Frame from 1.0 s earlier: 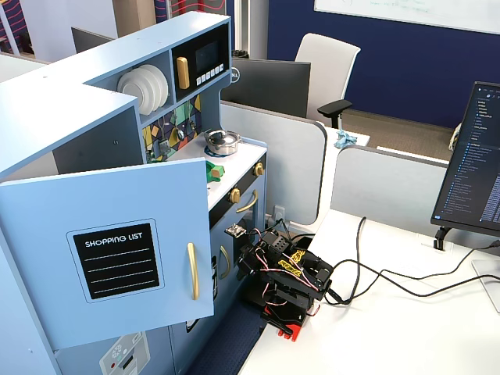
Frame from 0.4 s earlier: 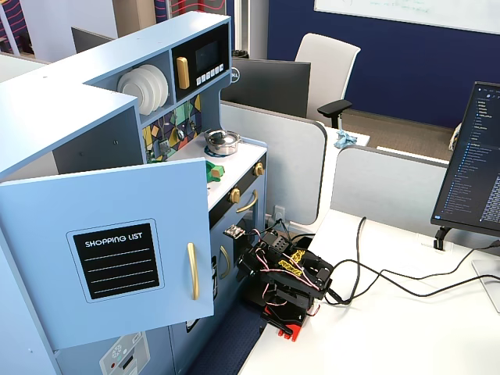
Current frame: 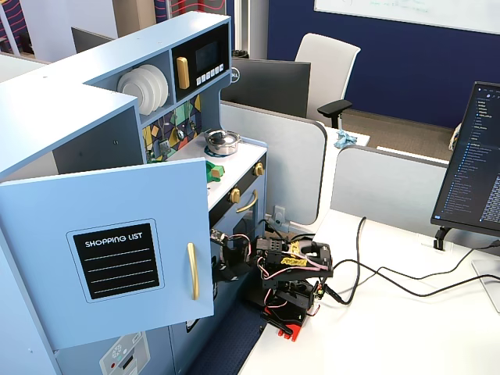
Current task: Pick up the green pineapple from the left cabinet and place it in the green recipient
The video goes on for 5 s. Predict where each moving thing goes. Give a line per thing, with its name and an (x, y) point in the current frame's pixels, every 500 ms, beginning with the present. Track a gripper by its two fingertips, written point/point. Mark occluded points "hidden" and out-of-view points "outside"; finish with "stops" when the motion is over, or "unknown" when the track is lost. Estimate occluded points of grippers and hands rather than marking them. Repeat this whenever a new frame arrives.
green toy pineapple: hidden hidden hidden hidden hidden hidden hidden hidden hidden (198, 162) (170, 148)
black robot gripper: (212, 284)/(209, 274) (184, 266)/(184, 246) (176, 264)/(174, 245) (162, 272)/(158, 253) (151, 269)/(147, 252) (141, 267)/(139, 254) (137, 267)/(135, 257) (153, 265)/(151, 255) (189, 225)/(190, 215) (189, 172)/(196, 164) (161, 158)/(168, 151)

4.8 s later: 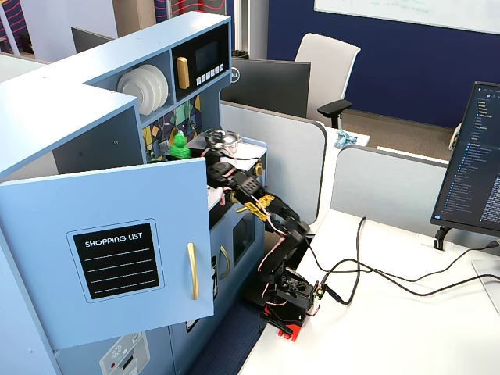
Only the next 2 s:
green toy pineapple: (179, 148) (157, 148) hidden hidden hidden
black robot gripper: (170, 158)/(177, 151) (148, 158)/(155, 151) (176, 194)/(180, 187) (204, 230)/(206, 223) (232, 266)/(232, 259)

